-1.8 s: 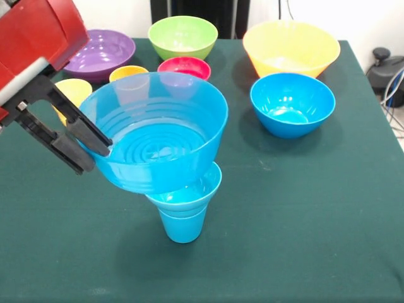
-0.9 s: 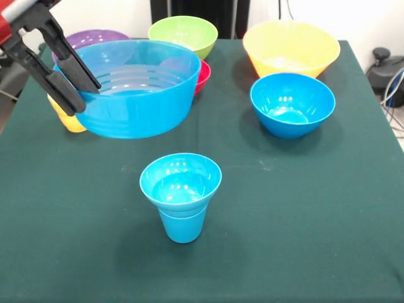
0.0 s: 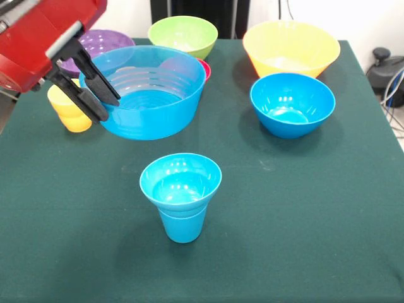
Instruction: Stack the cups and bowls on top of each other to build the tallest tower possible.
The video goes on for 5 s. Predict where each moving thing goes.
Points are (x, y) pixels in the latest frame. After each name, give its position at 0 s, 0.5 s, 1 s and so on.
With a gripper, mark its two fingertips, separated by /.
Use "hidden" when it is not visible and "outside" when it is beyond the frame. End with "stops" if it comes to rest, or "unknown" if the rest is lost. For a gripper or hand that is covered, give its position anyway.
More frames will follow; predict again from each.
translucent blue bowl: (143, 92) (166, 101) (187, 105) (185, 107) (180, 113) (178, 118) (182, 124) (191, 130) (199, 134) (207, 137) (212, 143)
gripper: (113, 105)/(113, 105) (135, 119)/(135, 119) (169, 123)/(169, 123) (162, 127)/(162, 127) (153, 132)/(153, 132) (150, 139)/(150, 139) (153, 145)/(153, 145) (163, 153)/(163, 153) (171, 160)/(171, 160) (181, 162)/(181, 162) (187, 168)/(187, 168)

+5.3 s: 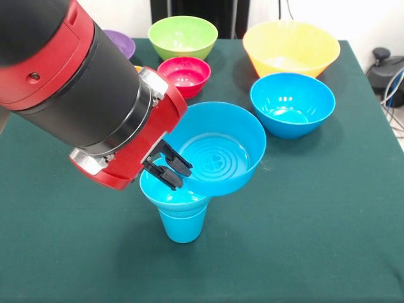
translucent blue bowl: (213, 148) (211, 150) (208, 153) (209, 153) (205, 155) (198, 156) (191, 157) (188, 166) (180, 176) (173, 183) (172, 184)
gripper: (187, 174)/(187, 174) (184, 176)/(184, 176) (181, 179)/(181, 179) (182, 178)/(182, 178) (176, 181)/(176, 181) (168, 181)/(168, 181) (159, 183)/(159, 183) (156, 190)/(156, 190) (149, 203)/(149, 203) (142, 208)/(142, 208) (141, 209)/(141, 209)

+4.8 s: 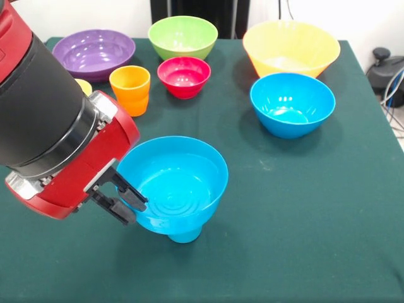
translucent blue bowl: (172, 184) (172, 184) (170, 181) (161, 176) (154, 168) (155, 159) (163, 161) (159, 171) (152, 172) (144, 169) (133, 170)
gripper: (141, 209)/(141, 209) (141, 209)/(141, 209) (141, 207)/(141, 207) (132, 200)/(132, 200) (123, 192)/(123, 192) (131, 178)/(131, 178) (141, 181)/(141, 181) (139, 191)/(139, 191) (133, 193)/(133, 193) (124, 186)/(124, 186) (112, 185)/(112, 185)

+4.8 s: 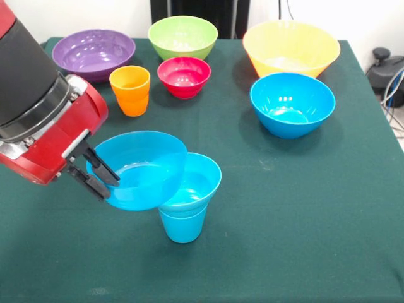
translucent blue bowl: (137, 170) (124, 171) (129, 168) (138, 165) (154, 163) (159, 161) (168, 158) (178, 154) (179, 157) (182, 158) (186, 158)
gripper: (115, 186)/(115, 186) (97, 186)/(97, 186) (98, 182)/(98, 182) (108, 179)/(108, 179) (127, 176)/(127, 176) (134, 175)/(134, 175) (140, 173)/(140, 173) (153, 169)/(153, 169) (152, 173)/(152, 173) (156, 172)/(156, 172) (162, 173)/(162, 173)

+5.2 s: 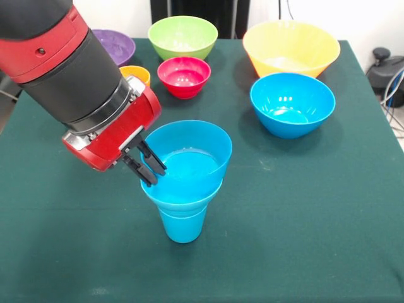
translucent blue bowl: (186, 158) (185, 160) (185, 160) (182, 160) (180, 166) (180, 166) stops
gripper: (161, 174)/(161, 174) (160, 175)/(160, 175) (160, 174)/(160, 174) (156, 176)/(156, 176) (154, 182)/(154, 182) (158, 178)/(149, 186) (166, 170)/(142, 193) (167, 164)/(142, 188) (152, 131)/(121, 158) (128, 43)/(84, 69) outside

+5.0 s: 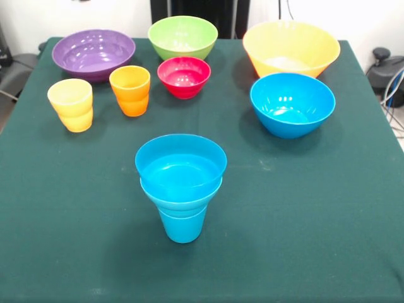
gripper: outside outside outside (248, 12)/(219, 18) (231, 31)/(202, 36) (212, 57)/(184, 60) (227, 77)/(201, 80) (250, 85)/(226, 89) (257, 91)/(234, 95) (267, 91)/(244, 96) (274, 94)/(252, 100)

